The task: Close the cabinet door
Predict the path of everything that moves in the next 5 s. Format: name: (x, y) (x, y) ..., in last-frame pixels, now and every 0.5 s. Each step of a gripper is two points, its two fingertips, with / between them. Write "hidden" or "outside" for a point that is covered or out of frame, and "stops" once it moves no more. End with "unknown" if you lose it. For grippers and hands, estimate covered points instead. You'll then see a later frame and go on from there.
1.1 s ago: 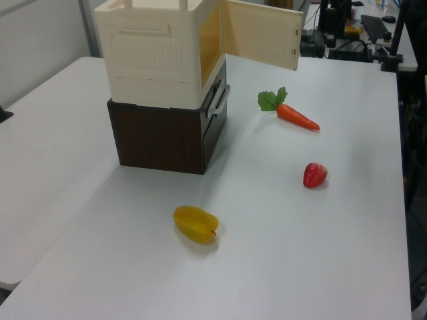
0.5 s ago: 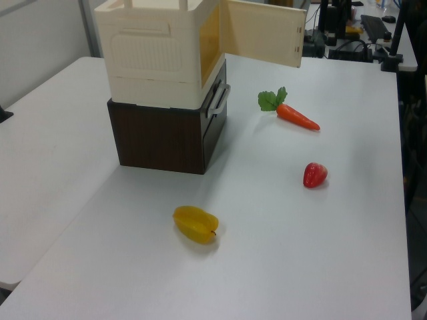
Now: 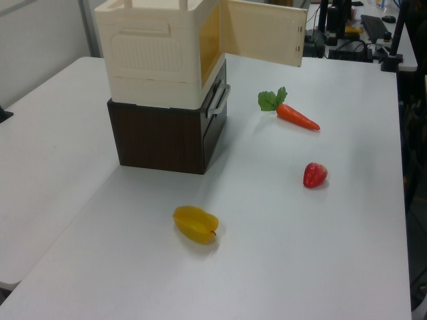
cream cabinet door: (264, 33) (264, 33) (265, 32) (256, 36) (242, 40) (220, 43) (214, 42) stops
black robot gripper: (332, 45)/(332, 43) (333, 44)/(333, 42) (313, 42)/(314, 40) (289, 48)/(291, 46) (264, 57)/(266, 55) (228, 71)/(230, 68) (212, 73)/(215, 69) (213, 74)/(216, 71) (248, 70)/(251, 67) (302, 61)/(303, 58) (311, 64)/(314, 62)

